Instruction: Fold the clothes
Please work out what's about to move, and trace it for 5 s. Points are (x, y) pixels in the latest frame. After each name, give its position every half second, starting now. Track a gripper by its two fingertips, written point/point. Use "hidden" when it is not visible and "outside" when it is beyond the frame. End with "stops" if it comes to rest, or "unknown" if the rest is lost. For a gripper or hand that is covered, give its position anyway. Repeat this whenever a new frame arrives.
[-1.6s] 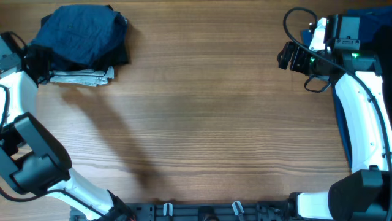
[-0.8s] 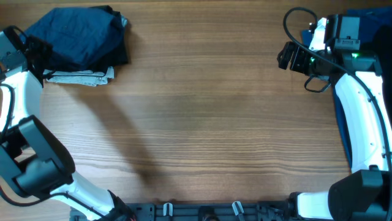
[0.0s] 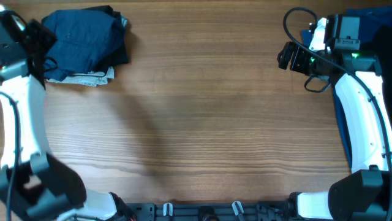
robot's left gripper: (44, 34)/(44, 34) (99, 64)/(99, 64) (108, 22)/(109, 22) (125, 46)/(125, 46) (39, 12)/(40, 12) (48, 59)/(48, 59) (74, 41)/(74, 41) (85, 28)/(85, 28) (118, 2)/(118, 2) (107, 29)/(107, 29) (84, 35)/(84, 35)

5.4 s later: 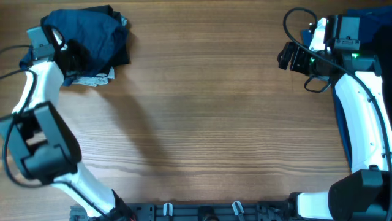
robot's left gripper: (88, 53)/(88, 53) (68, 35)/(86, 13) (68, 36)/(86, 13) (68, 36)/(86, 14) (68, 36)/(87, 14) (68, 36)/(87, 14) (68, 36)/(87, 14) (68, 36)/(87, 14) (68, 36)/(87, 14) (102, 74)/(126, 61) (113, 121)/(136, 113)
robot's right gripper: (279, 57)/(309, 65) (279, 57)/(309, 65) (279, 57)/(309, 65) (291, 83)/(334, 73) (278, 118)/(314, 106) (274, 112)/(307, 105) (273, 114)/(306, 109) stops

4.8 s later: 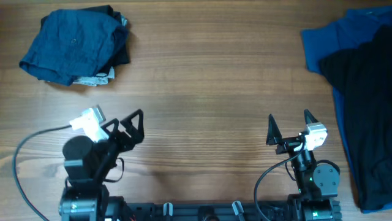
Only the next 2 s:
robot's left gripper: (116, 119)/(139, 110) (103, 115)/(127, 108) (103, 118)/(128, 111) (99, 119)/(130, 116) (99, 118)/(132, 117)

